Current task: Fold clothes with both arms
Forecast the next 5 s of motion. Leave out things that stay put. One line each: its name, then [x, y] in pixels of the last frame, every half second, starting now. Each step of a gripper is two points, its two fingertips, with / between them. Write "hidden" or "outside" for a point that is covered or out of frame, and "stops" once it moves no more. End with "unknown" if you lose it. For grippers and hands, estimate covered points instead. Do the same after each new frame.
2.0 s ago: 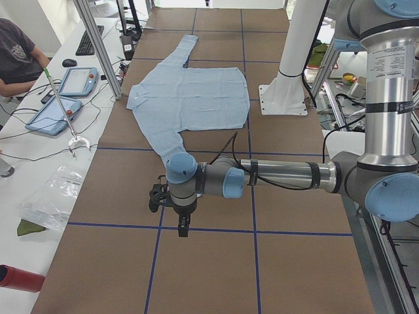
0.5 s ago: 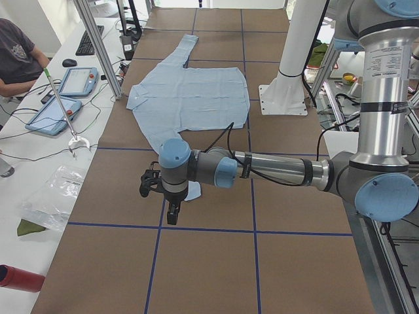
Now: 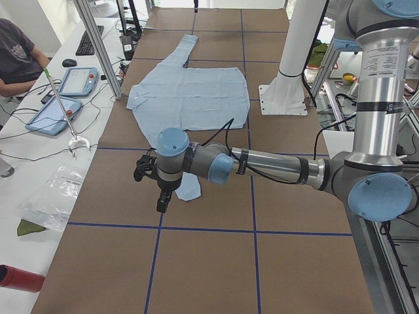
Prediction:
robot's left gripper: [163, 209]/[172, 188] [159, 204]/[169, 184] [158, 203]/[168, 183] stops
robot's right gripper: [197, 13]/[196, 9] [195, 29]/[194, 24] [193, 34]/[192, 29] [193, 36]/[192, 31] [194, 37]/[194, 32] [195, 37]/[195, 33] [196, 39]/[196, 35] [196, 39]/[196, 35] [195, 38]/[195, 37] [193, 37]/[193, 37] [186, 34]/[186, 34]

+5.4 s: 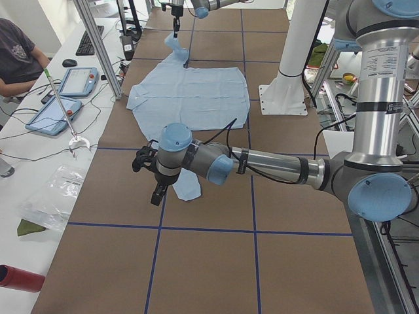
robot's left gripper: [157, 202]/[168, 182] [158, 204]/[168, 184] [158, 207]/[168, 186] [158, 208]/[168, 188] [157, 212]/[167, 191] [156, 212]/[166, 192] [156, 210]/[165, 189] [165, 201]/[169, 180] [184, 194]/[182, 175] [195, 193]/[191, 176] [198, 198]/[194, 183]
robot's right gripper: [176, 37]/[176, 37] [166, 56]/[166, 56] [162, 73]/[162, 73] [165, 86]/[165, 86] [168, 92]/[168, 92] [170, 98]/[169, 96] [172, 100]/[168, 92] [174, 88]/[172, 80] [180, 65]/[178, 56] [188, 47]/[185, 38] [190, 45]/[188, 37]

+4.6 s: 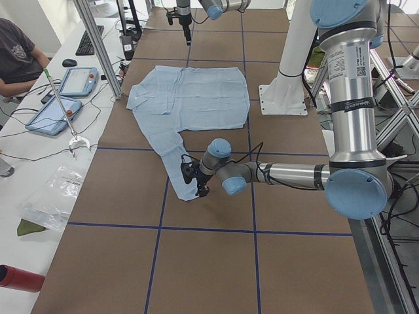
robot's left gripper: [196, 194]/[192, 178] [199, 198]/[194, 184] [200, 197]/[197, 187] [201, 197]/[198, 187] [201, 197]/[198, 189] [200, 195]/[199, 191] [199, 191]/[199, 191] [197, 170]/[197, 170] [183, 133]/[183, 133] [171, 105]/[171, 105] [165, 80]/[165, 80]

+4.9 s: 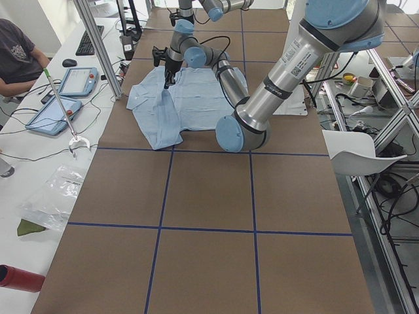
robot's left gripper: [166, 87]/[166, 87] [168, 64]/[168, 64] [175, 59]/[175, 59] [177, 58]/[177, 58] [176, 65]/[176, 65] [186, 69]/[186, 69] [189, 67]/[188, 64] [187, 77]/[186, 64] [184, 83]/[183, 70] [190, 96]/[190, 83] [198, 104]/[198, 90]
robot's right gripper: [192, 46]/[190, 37] [193, 45]/[191, 37] [194, 45]/[192, 37] [194, 45]/[192, 37] [194, 45]/[192, 37] [194, 43]/[192, 36] [197, 40]/[195, 33] [198, 37]/[196, 30] [202, 36]/[201, 29] [209, 47]/[209, 41] [223, 59]/[223, 53]

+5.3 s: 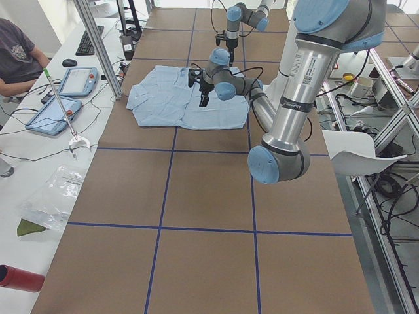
robot's left gripper: [200, 106]/[200, 92] [201, 106]/[202, 92] [201, 106]/[202, 92] [201, 106]/[202, 92] [202, 106]/[202, 92] [202, 107]/[202, 92] [201, 106]/[201, 92] [201, 106]/[202, 92] [201, 107]/[201, 92] [204, 108]/[203, 94] [223, 114]/[220, 100]
robot's right gripper: [231, 67]/[230, 59] [234, 68]/[233, 61] [234, 70]/[234, 63] [234, 71]/[234, 65] stops

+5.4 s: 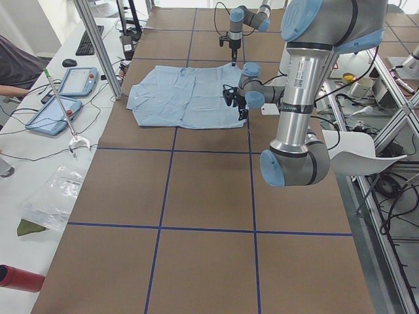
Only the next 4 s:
robot's left gripper: [239, 120]/[234, 107] [243, 125]/[237, 114] [243, 129]/[238, 118] [245, 132]/[239, 121] [247, 134]/[242, 123] stops

